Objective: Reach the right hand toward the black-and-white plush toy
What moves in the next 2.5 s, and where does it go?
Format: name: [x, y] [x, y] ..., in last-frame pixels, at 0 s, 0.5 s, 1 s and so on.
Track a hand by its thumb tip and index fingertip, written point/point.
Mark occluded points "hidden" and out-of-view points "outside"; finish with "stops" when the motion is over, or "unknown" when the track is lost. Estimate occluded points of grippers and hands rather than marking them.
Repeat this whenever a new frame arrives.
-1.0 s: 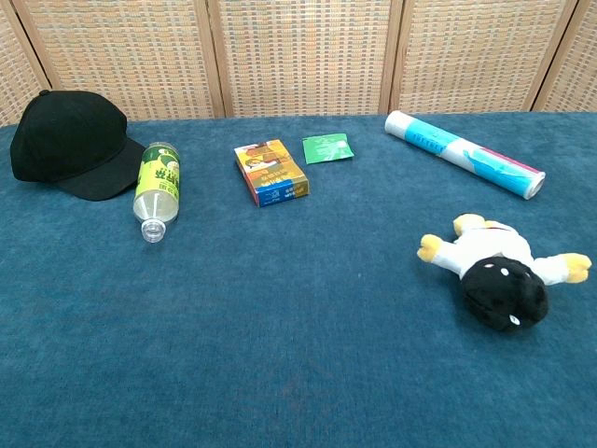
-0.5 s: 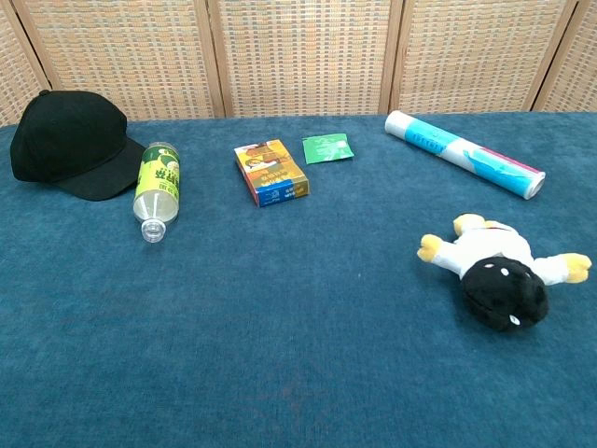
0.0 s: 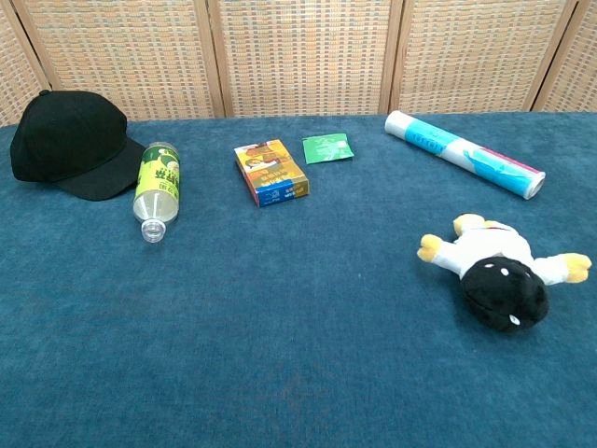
right hand: outside outside [576, 263]/[548, 221] [576, 273]/[553, 239] [576, 279]/[555, 248] [571, 281]/[560, 257]

